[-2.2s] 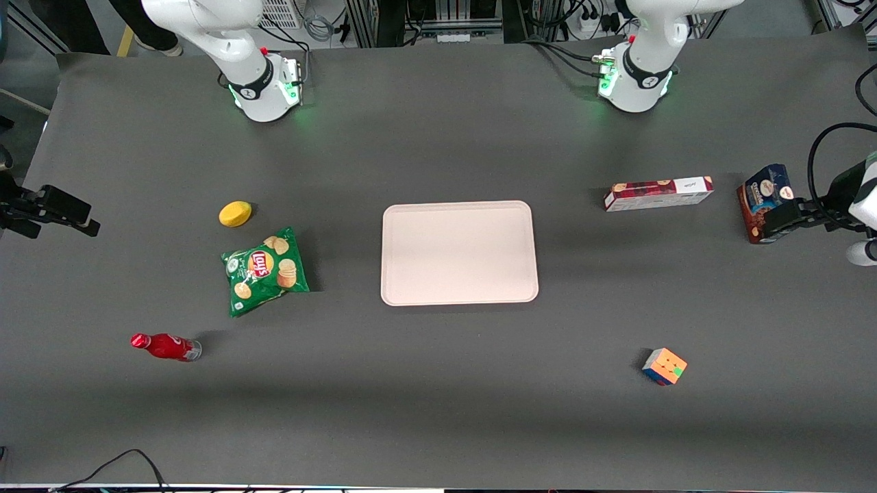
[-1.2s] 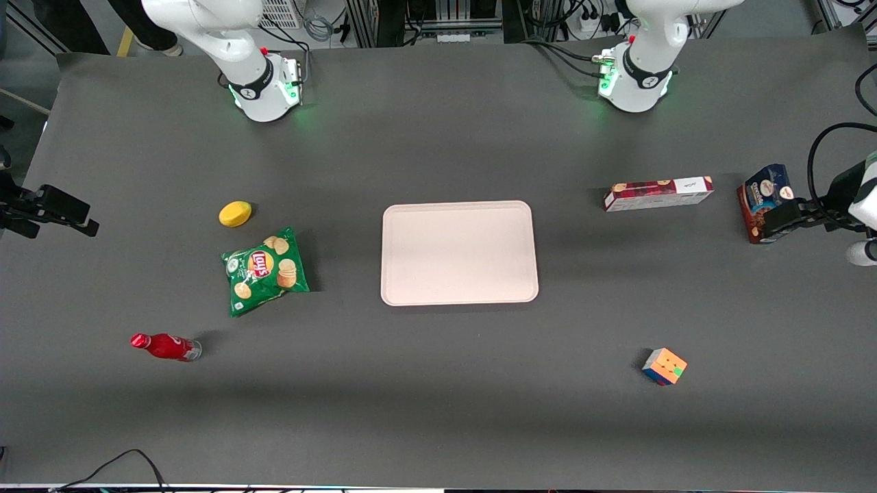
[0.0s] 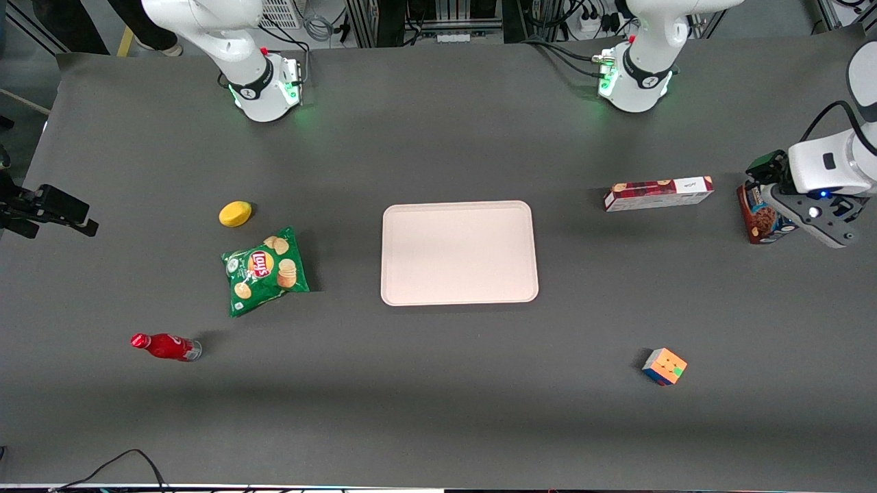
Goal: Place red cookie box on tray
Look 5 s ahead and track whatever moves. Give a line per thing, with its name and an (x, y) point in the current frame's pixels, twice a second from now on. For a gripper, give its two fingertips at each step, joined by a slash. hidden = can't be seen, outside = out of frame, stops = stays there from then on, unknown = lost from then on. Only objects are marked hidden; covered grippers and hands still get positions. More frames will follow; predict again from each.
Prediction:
gripper: (750, 187)/(794, 217) (752, 188)/(780, 228) (729, 174)/(746, 214) (703, 174)/(717, 211) (678, 163)/(690, 198) (666, 161)/(677, 194) (664, 167)/(676, 199) (660, 165)/(670, 197) (654, 172)/(664, 203) (653, 182)/(660, 202) (659, 193)/(664, 205)

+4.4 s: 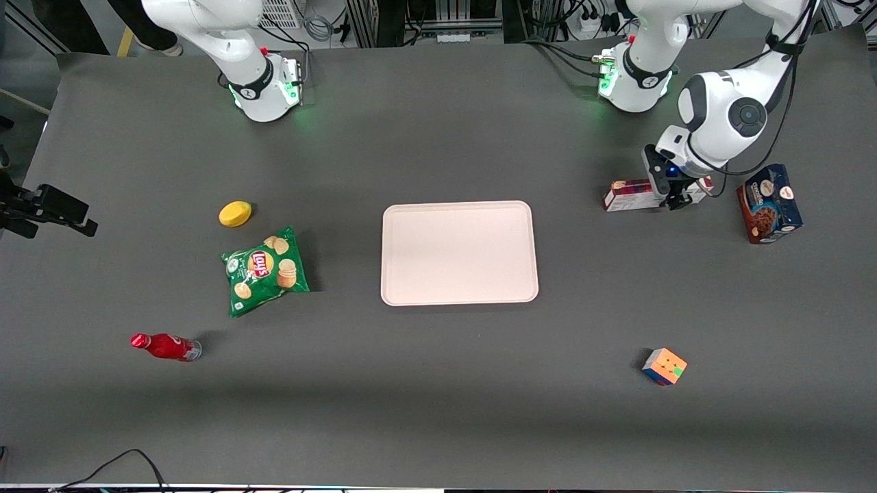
red cookie box: (659, 193) (667, 202) (685, 210) (721, 215) (758, 221) (714, 213) (651, 203) (589, 192) (538, 199) (517, 215) (508, 228)
gripper: (653, 178)/(662, 204) (656, 189)/(661, 202) (686, 212)/(693, 224) (737, 212)/(745, 226) (771, 206)/(783, 221) (728, 197)/(744, 207) (653, 192)/(671, 197) (576, 188)/(592, 189) (514, 195)/(529, 195) (505, 210)/(519, 209) (497, 227)/(510, 226)

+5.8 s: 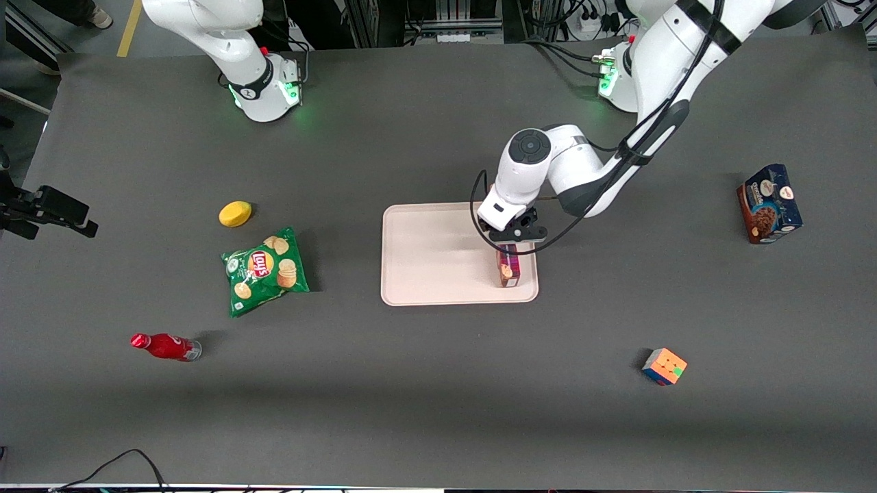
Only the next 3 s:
gripper: (495, 232)/(508, 232) (495, 239)/(509, 238) (486, 242)/(520, 240) (486, 252)/(522, 248) (481, 227)/(523, 225) (587, 192)/(643, 192) (712, 186)/(769, 181)

